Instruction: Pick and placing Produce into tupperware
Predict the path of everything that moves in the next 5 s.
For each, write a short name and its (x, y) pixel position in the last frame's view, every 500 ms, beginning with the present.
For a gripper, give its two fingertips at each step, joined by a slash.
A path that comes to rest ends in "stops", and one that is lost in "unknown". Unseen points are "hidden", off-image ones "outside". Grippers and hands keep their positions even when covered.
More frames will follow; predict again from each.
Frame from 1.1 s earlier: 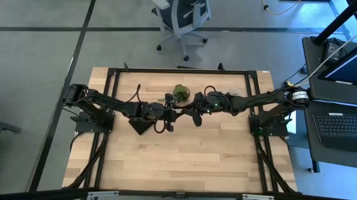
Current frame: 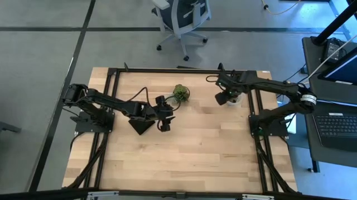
robot's left gripper: (173, 108)/(175, 116) (173, 108)/(175, 116) (173, 108)/(175, 116) (171, 110)/(172, 118) (161, 98)/(164, 105) (144, 89)/(148, 95) (138, 86)/(143, 92) (132, 83)/(137, 88) (129, 82)/(134, 86) stops
robot's right gripper: (227, 97)/(230, 95) (234, 99)/(237, 97) (233, 101)/(237, 98) (228, 94)/(235, 90) (223, 90)/(227, 84) (225, 91)/(230, 86) (233, 91)/(238, 86) (235, 89)/(240, 84) (231, 90)/(236, 85) stops

